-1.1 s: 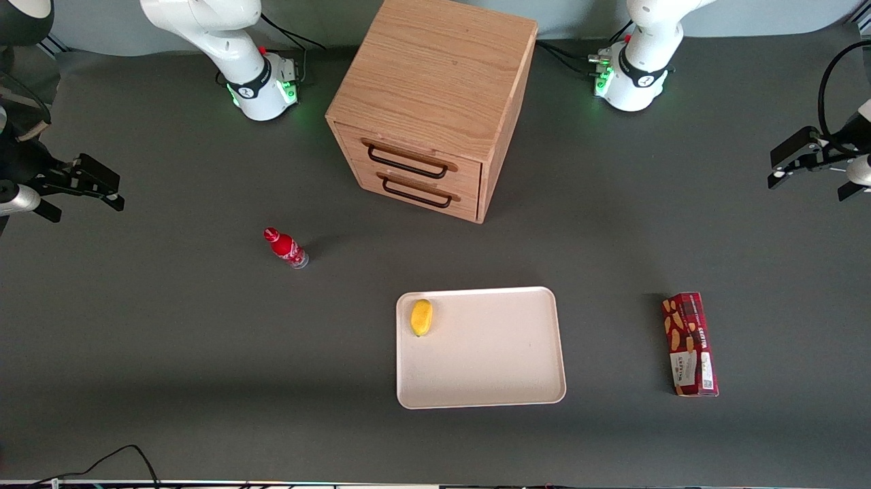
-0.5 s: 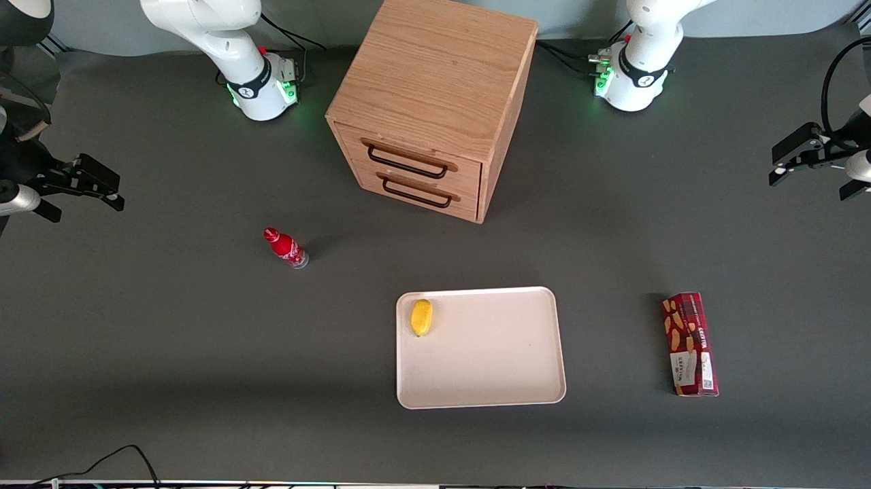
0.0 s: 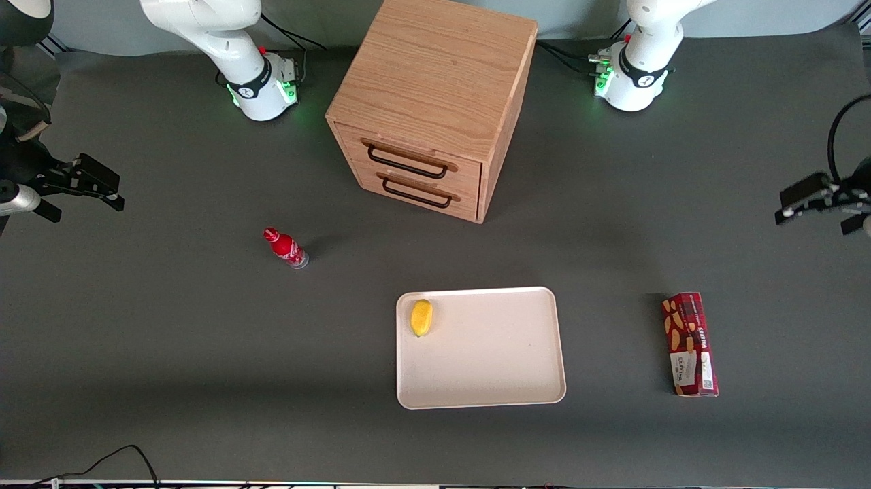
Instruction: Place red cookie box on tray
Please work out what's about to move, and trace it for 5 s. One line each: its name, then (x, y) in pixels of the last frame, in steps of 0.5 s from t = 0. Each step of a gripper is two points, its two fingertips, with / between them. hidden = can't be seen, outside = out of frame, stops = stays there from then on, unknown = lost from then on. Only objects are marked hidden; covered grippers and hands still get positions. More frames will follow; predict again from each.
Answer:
red cookie box: (690, 344) (690, 344) (690, 344) (689, 344) (686, 345) (690, 337) (638, 327) (560, 317) (531, 319) (531, 328) (531, 333)
right gripper: (777, 220)/(781, 197) (738, 324)/(737, 308) (707, 363)/(706, 351) (686, 370)/(685, 359) (681, 371)/(680, 359) (684, 367)/(683, 356) (627, 356)/(625, 345) (542, 342)/(540, 331) (511, 343)/(510, 332) (511, 353)/(511, 341) (518, 357)/(518, 343)

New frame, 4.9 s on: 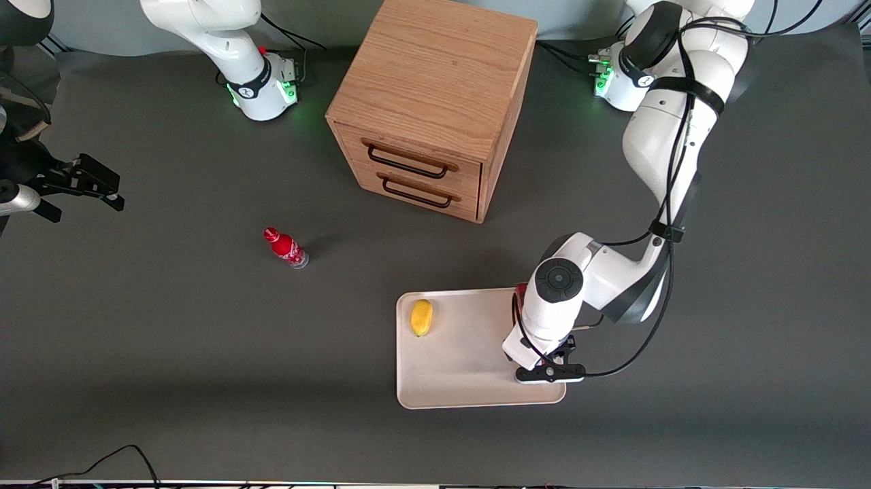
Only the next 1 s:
right gripper: (510, 359)/(510, 345) (537, 354)/(537, 339) (654, 297)/(653, 280)

